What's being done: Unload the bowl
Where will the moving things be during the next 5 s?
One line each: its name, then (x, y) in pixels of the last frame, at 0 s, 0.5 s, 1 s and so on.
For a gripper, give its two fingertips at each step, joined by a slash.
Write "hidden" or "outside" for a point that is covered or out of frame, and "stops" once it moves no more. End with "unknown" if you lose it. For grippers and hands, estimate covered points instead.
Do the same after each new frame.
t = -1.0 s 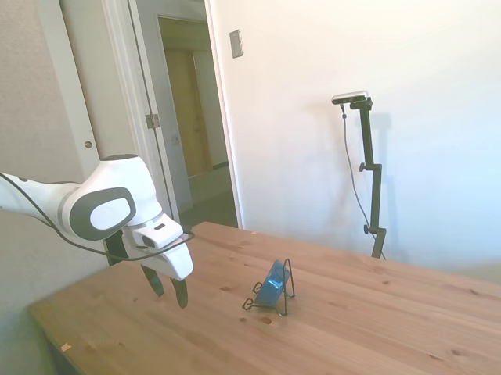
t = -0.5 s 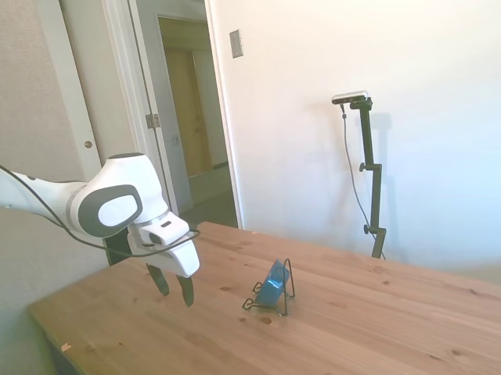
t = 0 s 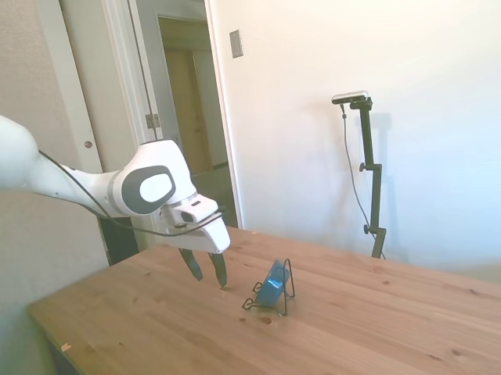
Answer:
blue bowl: (272, 284) (272, 284) (272, 284) (272, 284) (272, 284) (272, 284) (272, 284) (272, 284) (272, 284) (270, 279) (258, 265)
gripper: (225, 282)/(203, 277) (251, 268)/(230, 266) (272, 262)/(252, 264) (276, 256)/(257, 260) (278, 260)/(260, 264) (277, 261)/(260, 266) (278, 261)/(261, 267) (276, 263)/(266, 267) (276, 267)/(274, 268) (274, 268)/(274, 268) (263, 252)/(263, 252)

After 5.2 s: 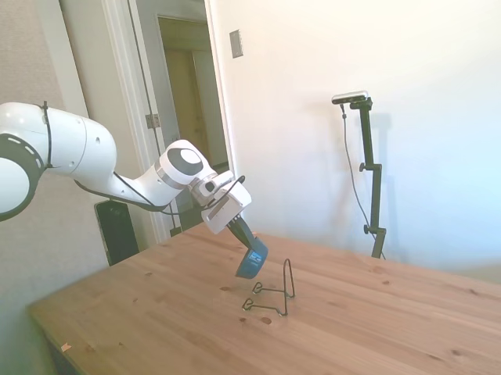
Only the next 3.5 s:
blue bowl: (251, 259) (226, 260) (200, 261) (190, 264) (194, 270) (200, 275) (204, 276) (204, 276)
gripper: (255, 247)/(255, 247) (235, 246)/(235, 246) (204, 254)/(204, 254) (198, 265)/(198, 265) (203, 274)/(203, 274) (209, 279)/(209, 279) (213, 278)/(207, 274) (214, 260)/(201, 254)

